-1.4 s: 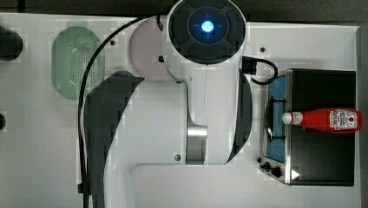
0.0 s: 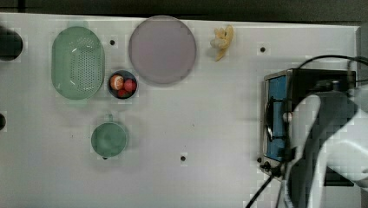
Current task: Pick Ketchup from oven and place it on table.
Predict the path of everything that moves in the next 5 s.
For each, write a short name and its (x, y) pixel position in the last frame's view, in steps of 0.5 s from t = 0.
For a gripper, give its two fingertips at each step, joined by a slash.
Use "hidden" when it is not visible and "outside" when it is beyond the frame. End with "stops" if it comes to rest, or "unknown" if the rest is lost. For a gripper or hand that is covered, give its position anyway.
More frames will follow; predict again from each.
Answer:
red ketchup bottle: (325, 120) (325, 120) (320, 119) (303, 105) (287, 91) (266, 78) hidden hidden (191, 116) hidden hidden
gripper: (331, 130)/(326, 96) (360, 145)/(362, 111) (341, 137)/(344, 107) (340, 132)/(343, 111) (337, 128)/(337, 104) (289, 74)/(281, 46) (189, 88)/(174, 71) (211, 119)/(201, 103) (206, 119)/(196, 105) (202, 116)/(187, 97) (207, 85)/(188, 59)

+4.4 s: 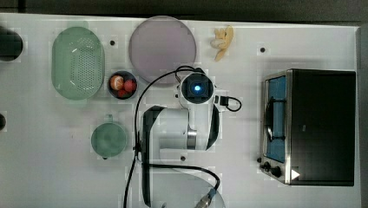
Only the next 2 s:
gripper: (203, 115)/(187, 96) (206, 99)/(188, 76) (221, 73)/(195, 36) (218, 85)/(195, 53) (226, 80)/(204, 48)

